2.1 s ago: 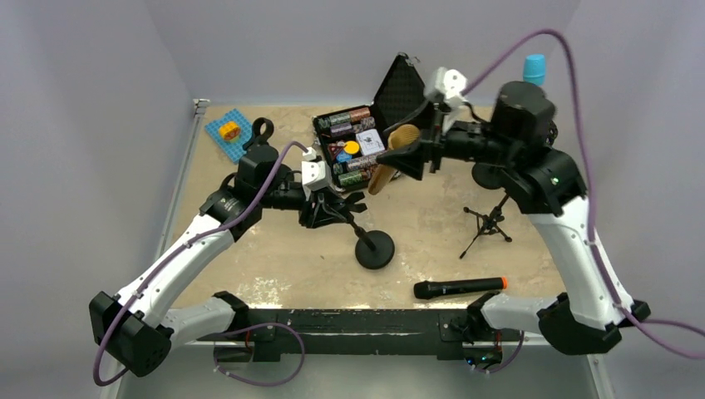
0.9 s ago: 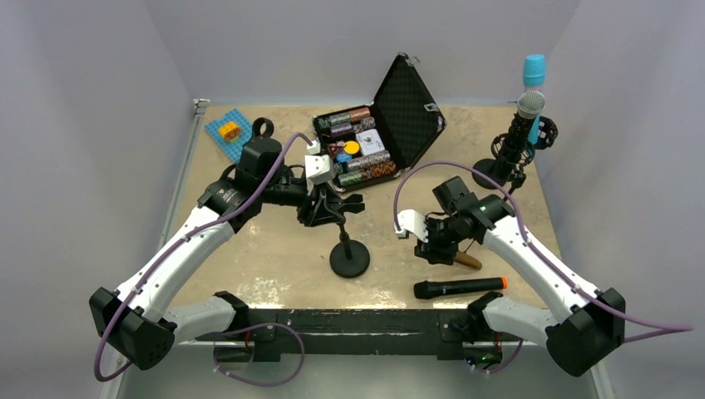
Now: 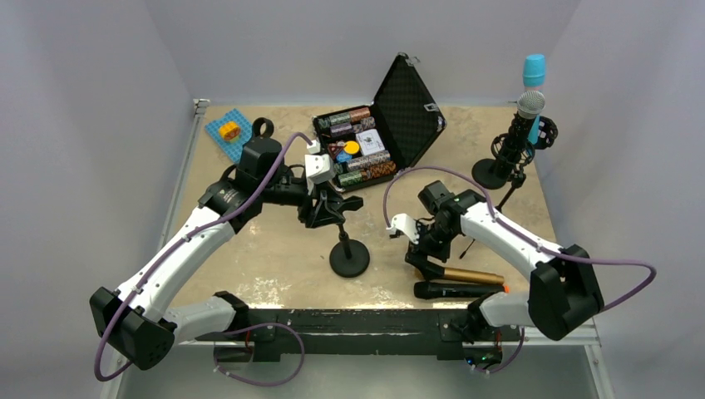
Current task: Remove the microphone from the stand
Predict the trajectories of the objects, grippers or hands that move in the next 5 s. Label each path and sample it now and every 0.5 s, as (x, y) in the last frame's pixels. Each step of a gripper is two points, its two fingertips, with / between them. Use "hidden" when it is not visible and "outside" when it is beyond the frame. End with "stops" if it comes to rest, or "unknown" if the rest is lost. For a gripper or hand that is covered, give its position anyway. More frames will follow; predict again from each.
black round-base microphone stand: (347, 240) (343, 242) (340, 244) (340, 244) (344, 243) (359, 243) (362, 244) (349, 233) (334, 229) (341, 245) (341, 238)
robot's left gripper: (342, 200)/(345, 218) (346, 190)/(350, 216) (285, 149)/(309, 184) (264, 181)/(290, 209) (302, 220)/(311, 251) (351, 226)/(353, 248) (369, 236)/(369, 246) (347, 213)/(350, 219) (336, 209)/(344, 233) (347, 234)/(344, 253) (344, 225)/(346, 230)
robot's right gripper: (426, 278)/(429, 255) (403, 234)/(409, 199) (350, 217)/(355, 184) (342, 224)/(345, 200) (353, 219)/(354, 215) (383, 220)/(385, 215) (381, 222)/(382, 217) (373, 203)/(375, 200) (371, 206)/(372, 203) (382, 228)/(380, 223) (375, 206)/(376, 203)

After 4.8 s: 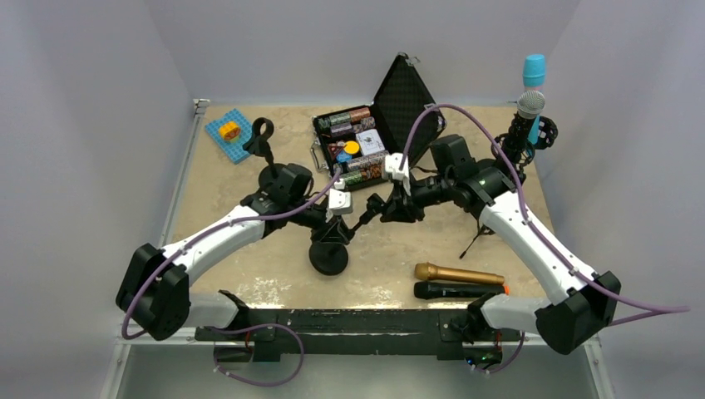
black round-base microphone stand: (343, 238) (338, 237) (349, 248) (348, 250) (342, 220) (345, 234) (349, 246) (354, 230) (353, 232) (350, 237) (350, 237)
robot's left gripper: (349, 236)/(349, 239) (339, 222)/(342, 227) (346, 222)/(345, 245) (363, 248)/(361, 254) (346, 205)/(349, 208) (345, 205)/(353, 223) (357, 240)/(355, 251) (358, 214)/(362, 220) (345, 210)/(353, 230) (338, 181)/(347, 203) (356, 178)/(364, 192)
robot's right gripper: (380, 218)/(380, 213) (369, 201)/(371, 200) (387, 227)/(386, 222) (386, 239)/(384, 233) (371, 194)/(373, 191) (378, 216)/(379, 211) (380, 229)/(379, 223) (373, 197)/(376, 194) (373, 208)/(375, 203) (368, 215)/(369, 210) (365, 215)/(366, 210)

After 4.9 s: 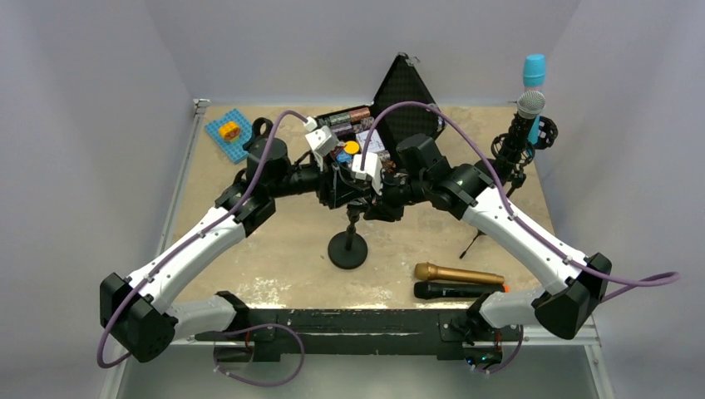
black round-base microphone stand: (350, 237) (352, 239) (356, 243) (356, 245) (356, 243) (345, 226) (324, 196) (302, 190) (307, 182) stops
robot's left gripper: (356, 177)/(365, 191) (352, 194)/(360, 206) (343, 206)/(352, 224) (355, 206)/(355, 233) (372, 213)/(371, 228) (365, 217)/(365, 218) (324, 180)/(325, 181) (315, 167)/(315, 168) (314, 138)/(321, 162) (322, 104)/(339, 139) (335, 138)/(345, 173)
robot's right gripper: (365, 215)/(366, 210) (366, 220)/(367, 215) (364, 233)/(368, 212) (386, 218)/(395, 186) (417, 213)/(435, 187) (419, 213)/(437, 189) (419, 209)/(437, 186) (417, 208)/(436, 185) (434, 160)/(460, 132) (519, 119)/(565, 112) (514, 120)/(552, 118)

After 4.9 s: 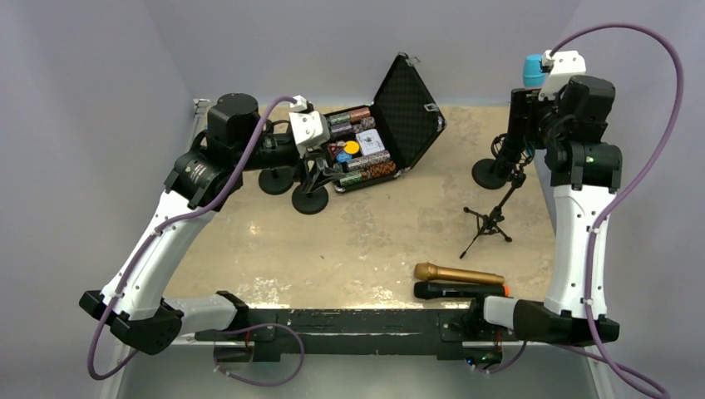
black tripod stand with shock mount: (501, 192) (501, 192) (489, 193) (455, 209) (414, 219) (381, 224) (363, 223) (359, 222) (357, 222) (352, 224) (349, 226)
black microphone with silver mesh head: (520, 130) (520, 130) (500, 140) (456, 157) (400, 169) (366, 180) (349, 180) (345, 164) (341, 123) (404, 137) (443, 170)
robot's left gripper: (335, 137)/(345, 172) (336, 140)/(345, 175) (338, 142)/(347, 177) (340, 148)/(348, 181) (326, 174)/(331, 210) (324, 202)/(327, 237) (345, 175)/(352, 203) (348, 179)/(354, 204) (346, 182)/(352, 209) (334, 162)/(342, 198) (348, 149)/(353, 185)
robot's right gripper: (515, 121)/(554, 118) (510, 125)/(535, 123) (490, 134)/(506, 130) (442, 156)/(453, 147) (388, 176)/(392, 162) (351, 193)/(348, 176) (339, 192)/(335, 176) (332, 185)/(329, 169) (323, 139)/(321, 119) (384, 121)/(391, 100) (425, 177)/(433, 160)

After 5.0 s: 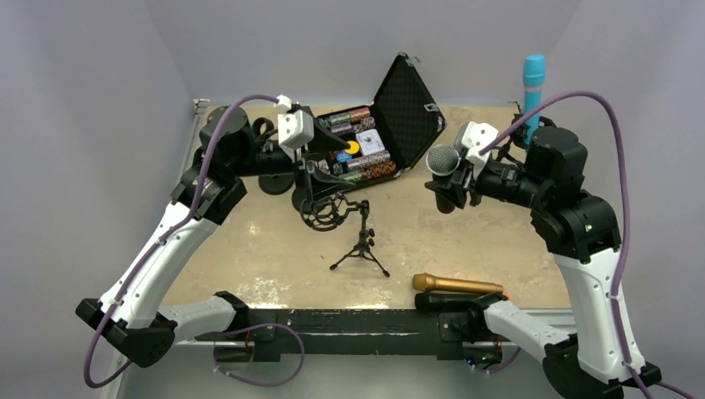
black tripod stand with shock mount: (349, 226) (349, 226) (349, 226) (349, 226) (349, 226) (349, 226) (349, 226) (350, 226) (355, 225) (362, 232) (357, 231)
black microphone with silver mesh head: (444, 174) (465, 242) (462, 246) (460, 256) (458, 266) stops
robot's left gripper: (350, 146)/(355, 182) (342, 127)/(349, 169) (335, 130)/(343, 173) (331, 132)/(340, 174) (332, 133)/(341, 175) (328, 142)/(336, 183) (314, 180)/(312, 219) (312, 181)/(313, 218) (307, 184)/(311, 221) (307, 193)/(310, 230) (307, 205)/(310, 240)
robot's right gripper: (426, 180)/(434, 163) (451, 248)/(452, 234) (450, 254)/(449, 242) (450, 267)/(447, 252) (447, 264)/(443, 242) (432, 223)/(437, 202) (391, 216)/(397, 183) (352, 214)/(363, 185) (362, 204)/(370, 187) (375, 220)/(376, 202) (360, 209)/(355, 192)

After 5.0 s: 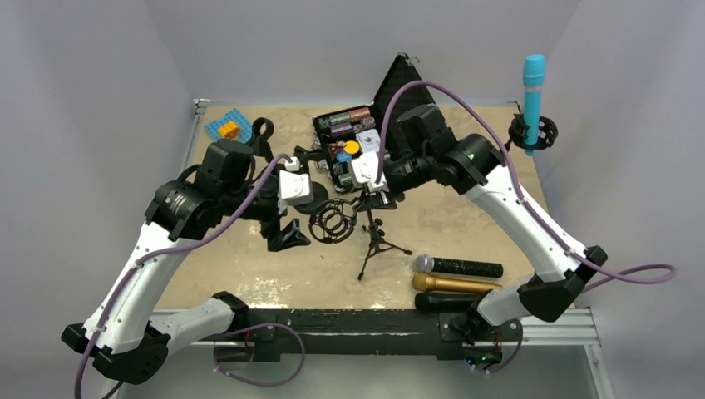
black tripod stand with shock mount: (357, 230) (366, 232) (368, 233) (369, 230) (372, 227) (378, 227) (379, 217) (368, 231) stops
robot's left gripper: (307, 206)/(310, 241) (320, 205)/(322, 238) (348, 194)/(348, 222) (354, 197)/(354, 218) (342, 212)/(341, 237) (328, 212)/(328, 241) (331, 209)/(331, 237) (341, 197)/(342, 222) (340, 196)/(341, 221) (338, 192)/(340, 218) (329, 197)/(333, 225)
robot's right gripper: (358, 209)/(353, 191) (378, 211)/(371, 180) (377, 209)/(379, 179) (385, 215)/(392, 188) (379, 199)/(381, 189) (378, 199)/(375, 189) (405, 190)/(399, 163) (395, 189)/(397, 165) (408, 181)/(421, 154) (391, 216)/(402, 189) (387, 206)/(388, 202)

